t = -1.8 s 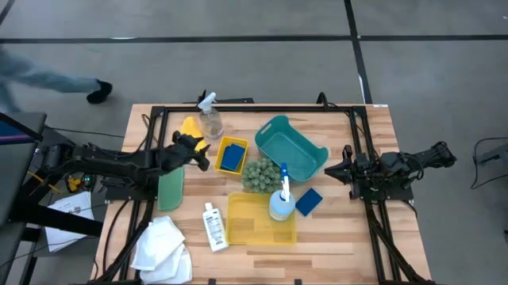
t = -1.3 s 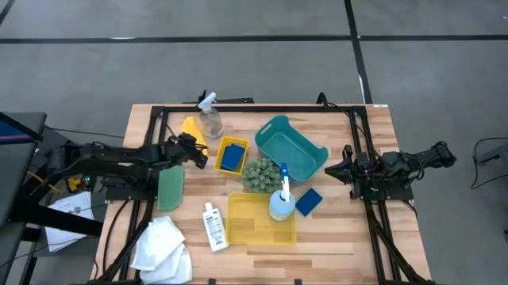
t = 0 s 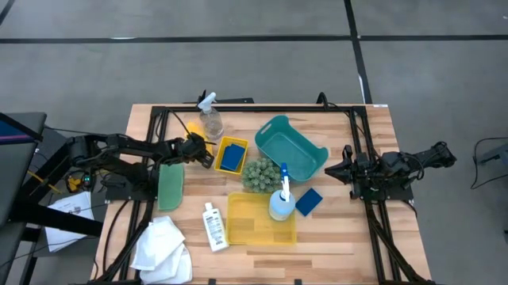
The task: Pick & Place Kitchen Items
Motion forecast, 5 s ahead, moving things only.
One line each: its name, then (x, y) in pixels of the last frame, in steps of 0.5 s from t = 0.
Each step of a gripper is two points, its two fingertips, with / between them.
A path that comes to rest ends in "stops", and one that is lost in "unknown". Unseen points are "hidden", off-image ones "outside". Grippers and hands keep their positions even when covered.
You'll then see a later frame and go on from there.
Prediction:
yellow cloth: (196, 141) (194, 150) (204, 160) (215, 171) (221, 170) (218, 174) (211, 171) (212, 172) (225, 166) (234, 161) (235, 159)
robot's left gripper: (200, 155)/(203, 157) (196, 161)/(196, 161) (204, 166)/(204, 166) (209, 179)/(209, 179) (210, 183)/(210, 183) (207, 186)/(207, 186) (205, 183)/(205, 183) (205, 182)/(205, 182) (214, 176)/(214, 176) (242, 171)/(242, 171) (240, 170)/(240, 170)
robot's right gripper: (325, 171)/(325, 170) (325, 172)/(325, 170) (325, 171)/(325, 170) (326, 166)/(326, 165) (334, 164)/(333, 162) (348, 158)/(347, 153) (300, 149)/(299, 131) (252, 153)/(250, 139) (242, 163)/(239, 149) (241, 167)/(238, 153) (241, 166)/(239, 153)

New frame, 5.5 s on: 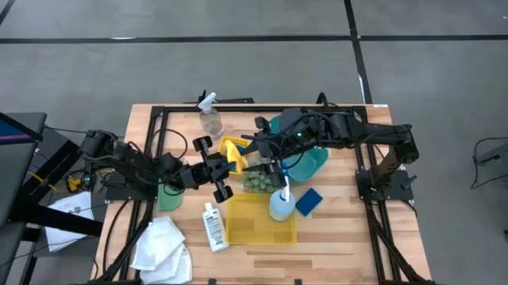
yellow cloth: (236, 158) (237, 156) (236, 156) (239, 153) (258, 140) (274, 138) (289, 139) (303, 140) (304, 147) (305, 154) (302, 153)
robot's left gripper: (235, 160)/(235, 160) (234, 160)/(234, 160) (235, 163)/(235, 163) (241, 164)/(241, 165) (251, 159)/(254, 168) (244, 175)/(246, 185) (230, 180)/(231, 189) (232, 178)/(232, 187) (231, 181)/(232, 189) (233, 172)/(234, 180) (233, 171)/(234, 179)
robot's right gripper: (242, 169)/(239, 155) (240, 169)/(237, 153) (239, 164)/(237, 157) (242, 158)/(242, 157) (262, 144)/(262, 144) (280, 111)/(280, 111) (287, 114)/(287, 114) (304, 140)/(304, 140) (308, 156)/(308, 156) (310, 159)/(310, 159) (308, 155)/(308, 154)

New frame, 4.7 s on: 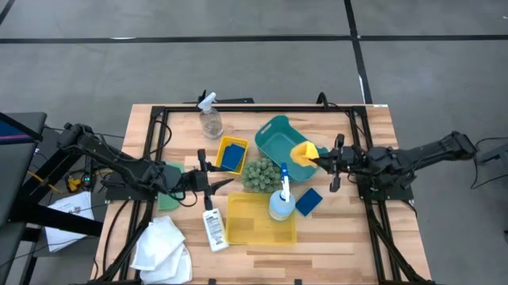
yellow cloth: (304, 154) (301, 152) (300, 150) (297, 151) (294, 151) (294, 152) (294, 152) (293, 152) (292, 155) (290, 158) (289, 158)
robot's right gripper: (309, 157)/(309, 157) (307, 153)/(307, 153) (306, 151)/(306, 150) (300, 150)/(300, 150) (294, 150)/(294, 150) (294, 150)/(294, 150) (294, 150)/(294, 150) (294, 152)/(294, 149) (291, 156)/(293, 146) (293, 160)/(294, 148) (301, 160)/(301, 147)

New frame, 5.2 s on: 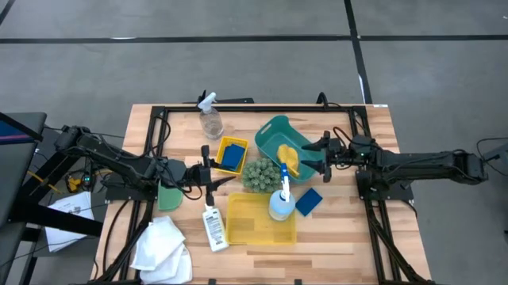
white cloth: (162, 252) (162, 252) (162, 252) (162, 252) (162, 252) (162, 252) (162, 254) (162, 258) (163, 260) (163, 258) (175, 246)
robot's left gripper: (235, 168)/(236, 176) (235, 169)/(236, 177) (231, 172)/(232, 179) (206, 179)/(207, 186) (184, 210)/(185, 219) (165, 225)/(169, 234) (163, 237)/(167, 246) (172, 246)/(177, 257) (169, 245)/(177, 253) (167, 239)/(171, 242) (185, 230)/(185, 230)

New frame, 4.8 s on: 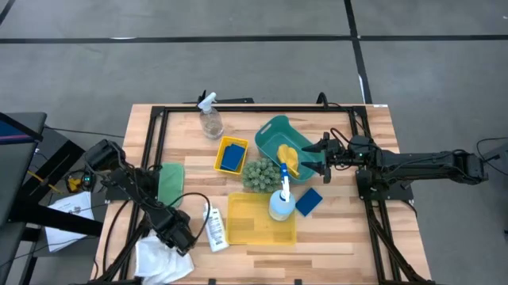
white cloth: (164, 256) (191, 230) (203, 227) (210, 203) (203, 175) (201, 154) (207, 171) (215, 175) (220, 167) (221, 166) (229, 160)
robot's left gripper: (170, 239)/(170, 240) (195, 221)/(195, 221) (196, 221)/(196, 221) (200, 201)/(200, 201) (196, 178)/(196, 178) (188, 145)/(188, 145) (198, 167)/(198, 168) (209, 177)/(209, 178) (211, 164)/(211, 165) (211, 170)/(211, 171) (220, 155)/(220, 156)
robot's right gripper: (300, 162)/(301, 149) (300, 162)/(301, 149) (300, 162)/(301, 149) (300, 162)/(301, 149) (301, 161)/(301, 148) (302, 163)/(302, 149) (303, 164)/(302, 150) (322, 175)/(316, 158) (312, 160)/(307, 140) (268, 156)/(261, 137) (262, 152)/(250, 134)

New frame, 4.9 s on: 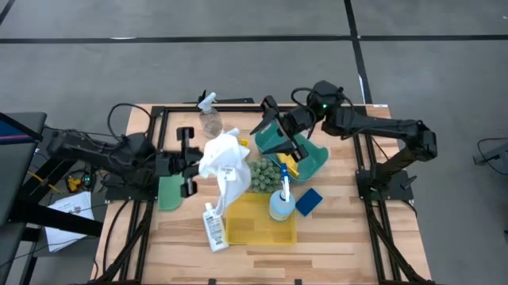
white cloth: (225, 165) (241, 141) (250, 129) (247, 133) (249, 131) (251, 130) (252, 126) (253, 109) (259, 89) (269, 93) (287, 109)
robot's left gripper: (216, 163)/(216, 164) (233, 131)/(233, 131) (243, 125)/(243, 126) (237, 124)/(237, 125) (232, 122)/(232, 123) (235, 121)/(236, 125) (239, 115)/(241, 124) (237, 146)/(236, 154) (235, 186)/(234, 193) (223, 174)/(223, 181) (213, 167)/(213, 174)
robot's right gripper: (262, 153)/(251, 135) (256, 135)/(248, 116) (260, 136)/(251, 116) (245, 141)/(235, 122) (242, 132)/(237, 123) (245, 127)/(245, 127) (252, 118)/(252, 118) (253, 98)/(253, 98) (258, 80)/(258, 80) (265, 84)/(265, 84) (284, 99)/(284, 99)

